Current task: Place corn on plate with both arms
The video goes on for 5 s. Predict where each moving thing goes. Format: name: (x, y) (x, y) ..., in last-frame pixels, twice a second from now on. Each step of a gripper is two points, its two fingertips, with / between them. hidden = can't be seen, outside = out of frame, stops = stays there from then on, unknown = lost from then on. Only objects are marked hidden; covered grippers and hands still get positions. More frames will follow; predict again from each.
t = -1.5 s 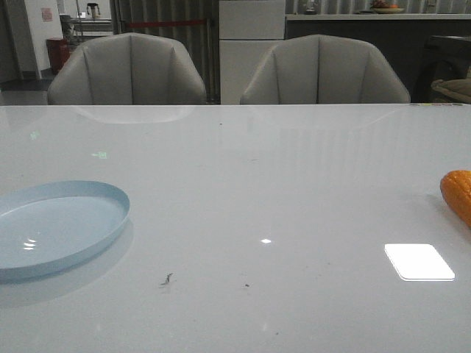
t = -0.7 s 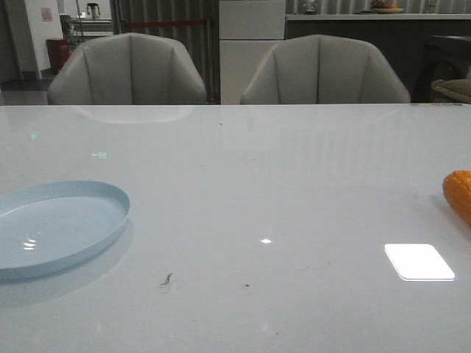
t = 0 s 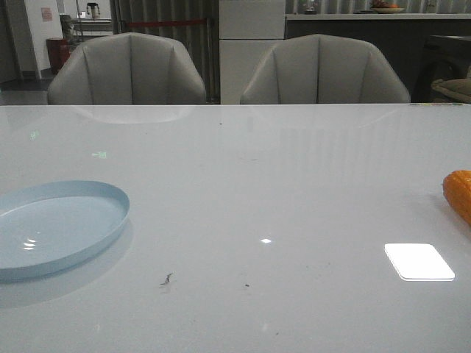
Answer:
light blue plate: (43, 229) (43, 229) (43, 229) (43, 229) (43, 229) (44, 228) (51, 216) (80, 183) (170, 150) (226, 178) (238, 215)
robot's left gripper: outside outside outside outside outside outside outside outside/(3, 161) (100, 127)/(109, 124) (168, 165)/(176, 163) (172, 196)/(181, 194)

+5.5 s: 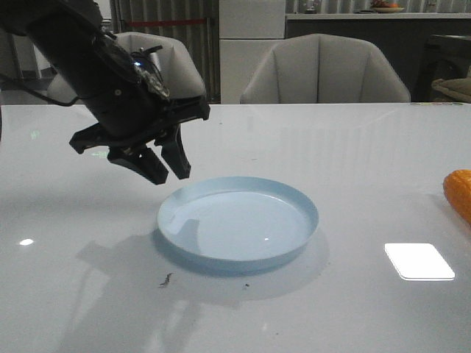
orange corn cob: (470, 200) (470, 200) (470, 200) (470, 200) (470, 200) (468, 192) (427, 155) (344, 126) (308, 164) (272, 202) (263, 210)
robot's left gripper: (169, 183)/(189, 178) (82, 46)/(101, 46) outside outside outside outside outside outside outside outside outside
robot's right gripper: outside outside outside outside (467, 201)/outside (470, 217)/outside (429, 147)/(465, 146) (291, 142)/(321, 137) (244, 223)/(273, 211) (235, 151)/(270, 143) outside

